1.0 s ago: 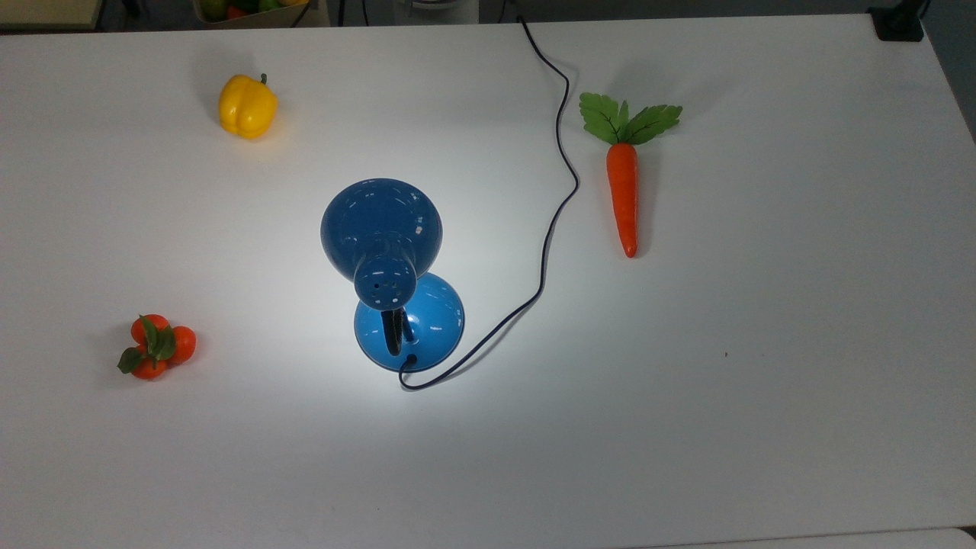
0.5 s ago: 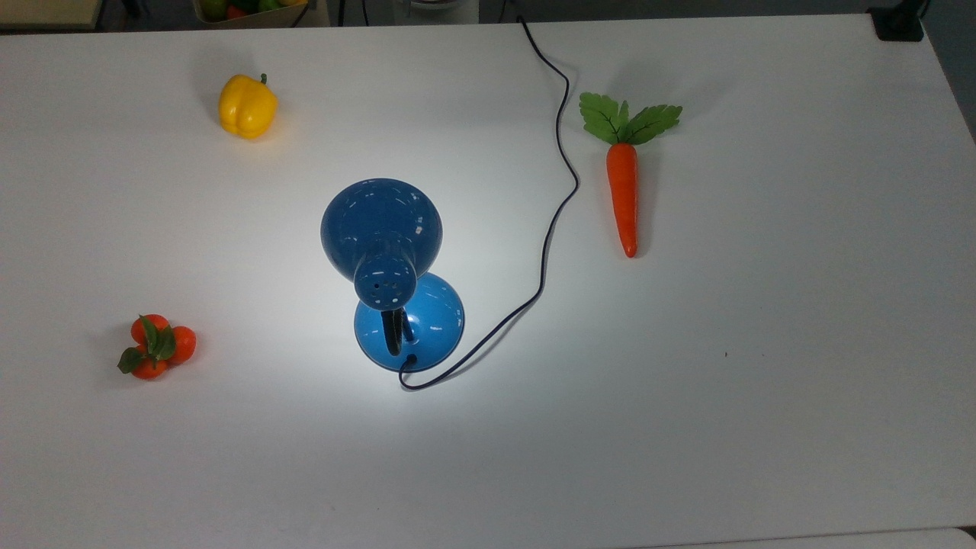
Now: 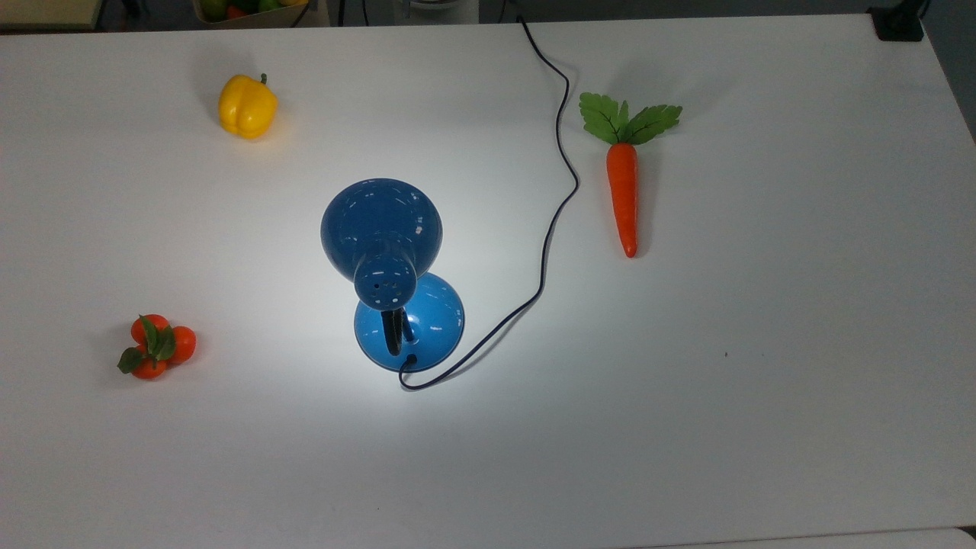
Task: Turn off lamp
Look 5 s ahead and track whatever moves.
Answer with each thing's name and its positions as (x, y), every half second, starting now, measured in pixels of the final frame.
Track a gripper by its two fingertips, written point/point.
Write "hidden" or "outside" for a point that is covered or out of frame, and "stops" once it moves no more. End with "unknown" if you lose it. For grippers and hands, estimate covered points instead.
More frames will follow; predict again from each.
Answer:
black two-finger gripper: outside (357, 23)/(364, 23) (352, 36)/(360, 36) (344, 94)/(351, 94) (352, 162)/(360, 162) (366, 222)/(373, 222) (378, 255)/(384, 255) (390, 272)/(396, 272) (394, 280)/(401, 280) stops

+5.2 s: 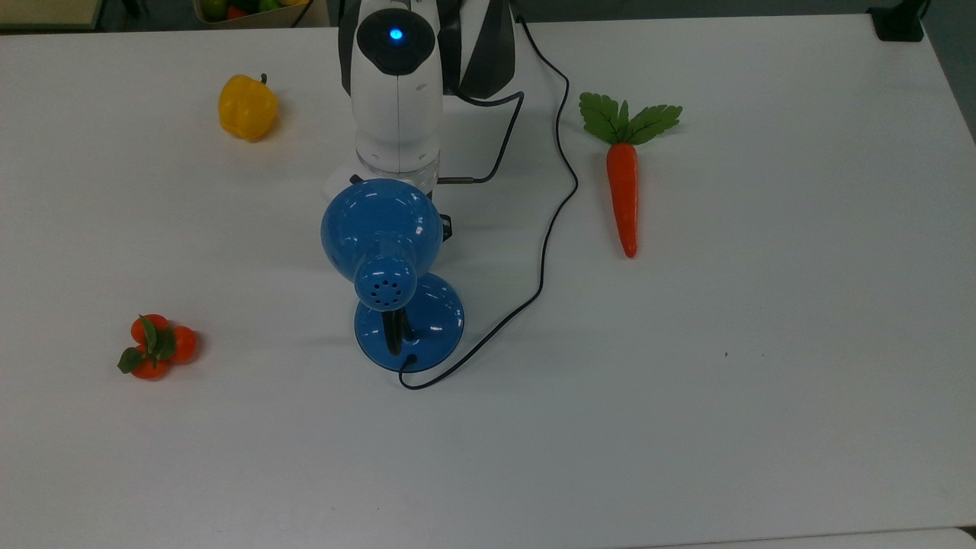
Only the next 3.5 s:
black two-finger gripper: (398, 281)/(404, 281) (390, 229)/(396, 229) (373, 117)/(379, 117) (361, 42)/(369, 42) (343, 14)/(379, 17) (319, 7)/(401, 14) (316, 4)/(408, 12) (317, 3)/(410, 12)

